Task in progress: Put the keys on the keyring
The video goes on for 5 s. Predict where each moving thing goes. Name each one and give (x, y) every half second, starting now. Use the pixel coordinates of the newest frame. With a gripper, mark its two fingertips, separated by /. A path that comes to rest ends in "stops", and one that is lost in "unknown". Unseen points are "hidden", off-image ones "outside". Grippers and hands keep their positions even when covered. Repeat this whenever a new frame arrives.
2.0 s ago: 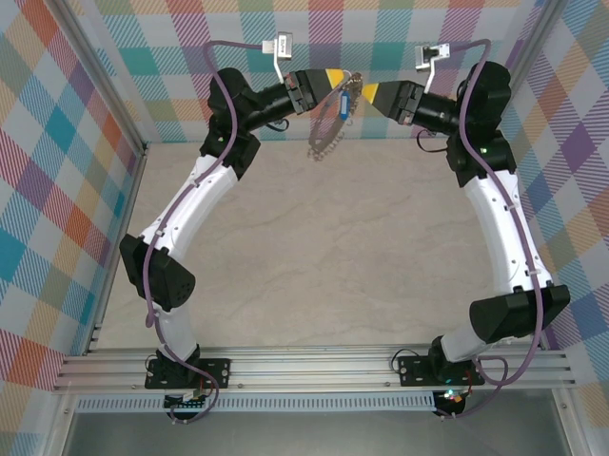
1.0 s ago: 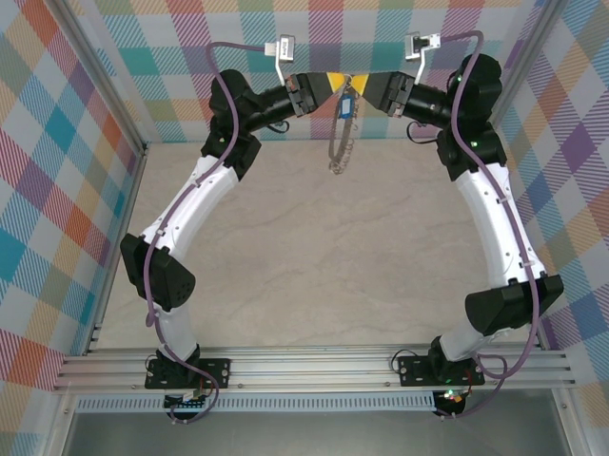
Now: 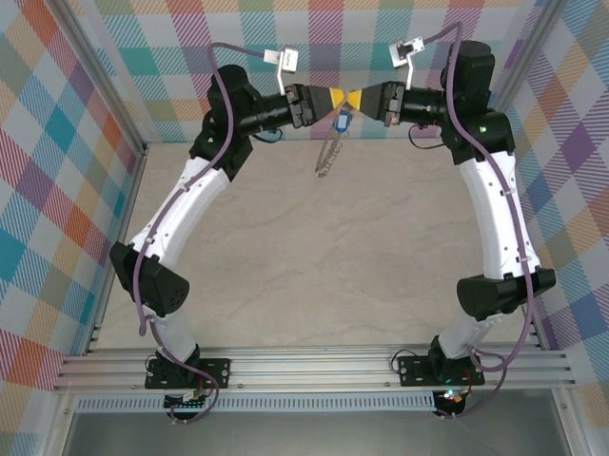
metal key holder with rings: (333, 138) (344, 168) (340, 173) (335, 173) (333, 176) (336, 173) (343, 162) (343, 151) (340, 150) (333, 147) (324, 141)
key with blue tag: (343, 120) (347, 148) (342, 160) (338, 159) (338, 159) (340, 157) (343, 151) (342, 140) (341, 138) (337, 136) (328, 132)
robot's left gripper: (334, 91)/(341, 93) (319, 111)/(325, 117) (324, 128)/(328, 132) (328, 131)/(331, 135) (335, 135)/(336, 137) (336, 135)/(336, 135) (341, 127)/(341, 127) (343, 114)/(343, 114) (343, 108)/(343, 108) (344, 105)/(344, 105) (342, 102)/(342, 102)
robot's right gripper: (349, 98)/(349, 98) (352, 128)/(352, 128) (343, 139)/(343, 139) (341, 139)/(341, 139) (339, 138)/(339, 138) (338, 136)/(339, 136) (362, 129)/(370, 127) (348, 140)/(355, 140) (342, 135)/(346, 134) (342, 135)/(342, 135) (326, 128)/(326, 128)

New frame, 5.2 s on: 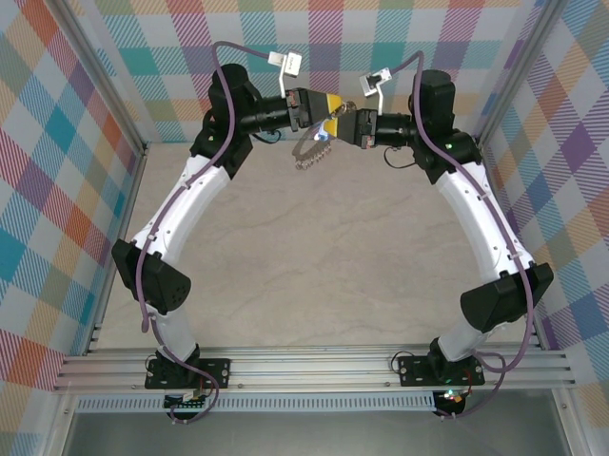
metal key holder with rings: (322, 137) (346, 153) (340, 149) (342, 153) (340, 154) (340, 150) (337, 171) (334, 192) (331, 187) stops
key with blue tag: (323, 130) (340, 133) (343, 134) (344, 134) (344, 133) (344, 133) (341, 152) (338, 171) (334, 171) stops
robot's left gripper: (342, 101)/(342, 101) (345, 105)/(345, 105) (345, 105)/(345, 105) (345, 105)/(345, 105) (345, 105)/(345, 105) (340, 103)/(346, 106) (322, 125)/(330, 130) (321, 151)/(326, 156) (324, 146)/(328, 150) stops
robot's right gripper: (325, 128)/(325, 128) (335, 146)/(342, 146) (360, 128)/(366, 127) (349, 112)/(353, 113) (347, 110)/(348, 110) (350, 109)/(350, 109) (344, 136)/(344, 136) (339, 151)/(339, 151) (336, 149)/(336, 149) stops

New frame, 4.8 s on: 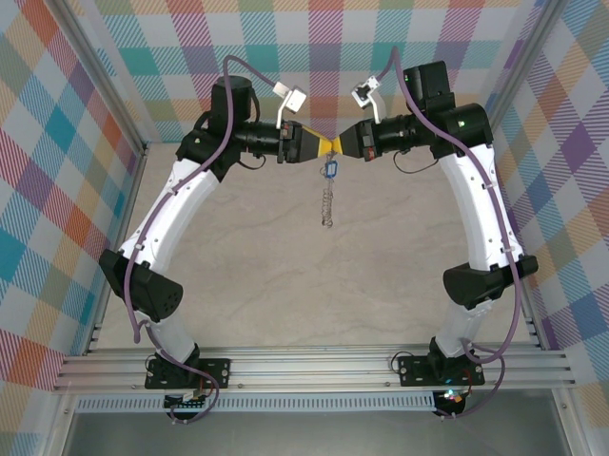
metal key holder with rings: (328, 189) (329, 188) (332, 176) (337, 155) (340, 138) (340, 138) (344, 148) (344, 160) (342, 161) (340, 163) (337, 163)
key with blue tag: (331, 168) (332, 168) (336, 162) (340, 138) (344, 120) (344, 122) (346, 127) (353, 130) (350, 135) (348, 140) (345, 137)
robot's left gripper: (329, 144)/(331, 147) (330, 147)/(330, 148) (332, 141)/(332, 141) (337, 104)/(337, 104) (343, 95)/(343, 95) (344, 95)/(344, 95) (343, 98)/(343, 98) (342, 116)/(342, 116) (339, 120)/(339, 120) (338, 121)/(338, 121) (336, 124)/(336, 124)
robot's right gripper: (335, 145)/(335, 145) (334, 145)/(334, 145) (346, 135)/(351, 135) (355, 127)/(361, 127) (346, 120)/(352, 119) (342, 121)/(346, 120) (346, 129)/(346, 129) (355, 131)/(355, 131) (347, 128)/(347, 128) (348, 141)/(348, 141) (350, 134)/(351, 134)

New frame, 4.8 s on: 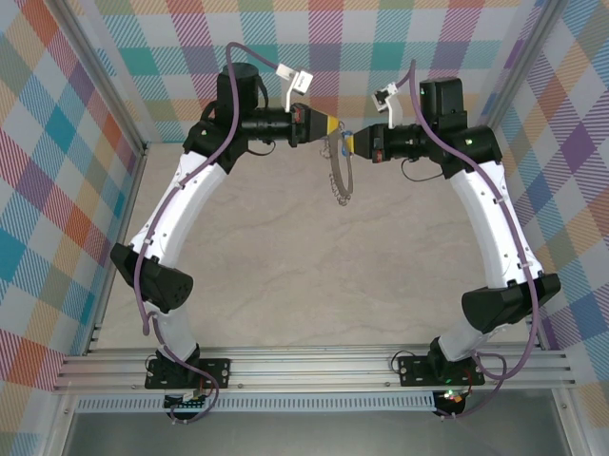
metal key holder with rings: (339, 164) (335, 162) (335, 163) (335, 163) (335, 162) (333, 166) (327, 176) (320, 191) (313, 207) (315, 221) (318, 236)
key with blue tag: (346, 143) (343, 128) (342, 132) (343, 133) (343, 130) (340, 135) (339, 153) (336, 173) (334, 194) (332, 226) (330, 261)
robot's left gripper: (337, 123)/(337, 123) (334, 120)/(334, 120) (333, 122)/(333, 122) (333, 123)/(333, 123) (333, 124)/(333, 124) (333, 126)/(333, 126) (313, 135)/(325, 142) (285, 136)/(304, 139) (276, 145)/(296, 146) (275, 149)/(296, 148) (275, 157)/(296, 155)
robot's right gripper: (349, 144)/(349, 144) (345, 125)/(345, 125) (343, 130)/(343, 130) (347, 137)/(347, 137) (346, 129)/(346, 129) (344, 130)/(344, 130) (342, 147)/(342, 147) (337, 164)/(337, 164) (331, 183)/(331, 183) (342, 244)/(342, 244) (334, 275)/(335, 275)

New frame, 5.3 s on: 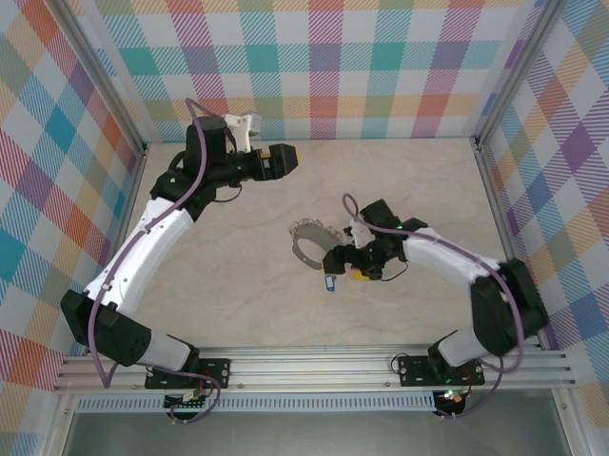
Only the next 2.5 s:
robot's left gripper: (270, 156)/(296, 154) (238, 171)/(270, 169) (199, 210)/(233, 208) (189, 227)/(221, 223) (197, 229)/(228, 227) (197, 229)/(228, 227)
robot's right gripper: (326, 272)/(351, 277) (363, 210)/(394, 216) (421, 214)/(455, 223) (411, 219)/(443, 223) (405, 218)/(436, 220) (402, 217)/(434, 218)

